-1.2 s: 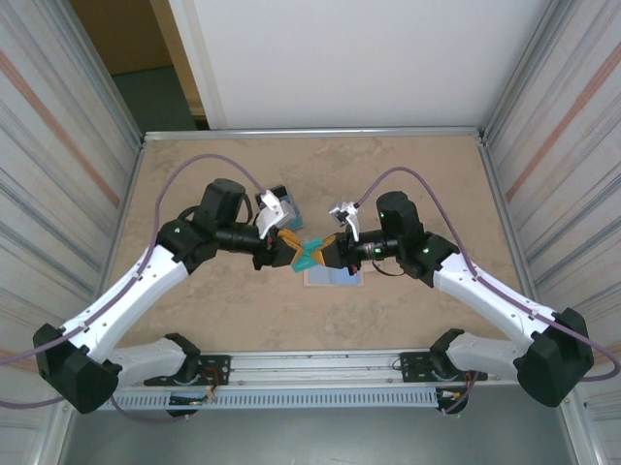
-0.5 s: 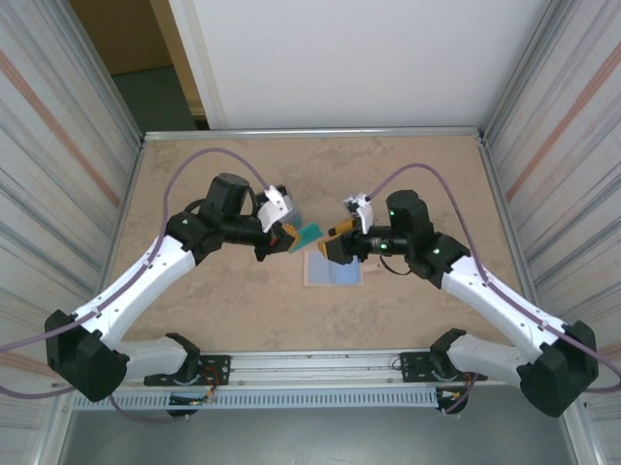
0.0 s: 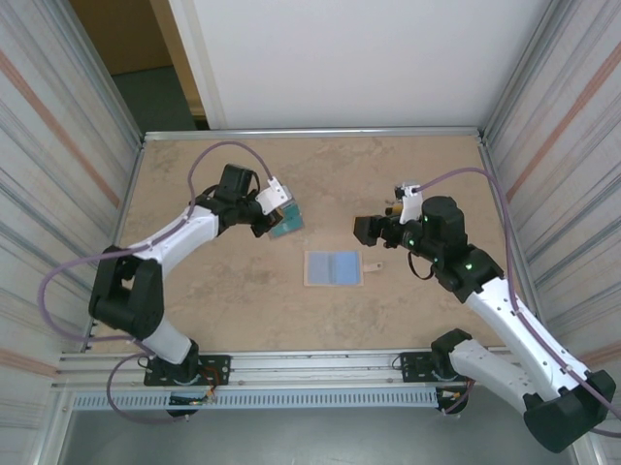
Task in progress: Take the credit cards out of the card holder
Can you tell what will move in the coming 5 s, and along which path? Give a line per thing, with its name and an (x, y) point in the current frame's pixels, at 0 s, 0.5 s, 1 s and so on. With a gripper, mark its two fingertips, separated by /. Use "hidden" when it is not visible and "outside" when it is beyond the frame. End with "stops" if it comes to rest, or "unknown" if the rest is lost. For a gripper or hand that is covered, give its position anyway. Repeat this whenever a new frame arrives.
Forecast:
robot's left gripper: (282, 215)/(282, 215) (282, 210)/(282, 210) (282, 217)/(282, 217) (279, 204)/(283, 212) (230, 202)/(259, 223) (192, 220)/(228, 227) (190, 222)/(225, 226) (196, 220)/(229, 226) (188, 211)/(221, 214) stops
robot's right gripper: (357, 215)/(387, 209) (364, 213)/(395, 211) (364, 213)/(395, 211) (368, 214)/(401, 213) (402, 214)/(440, 220) (418, 229)/(455, 235) (433, 228)/(471, 239) (436, 228)/(473, 239) (435, 231)/(469, 242) (422, 225)/(454, 231) (421, 217)/(452, 223)

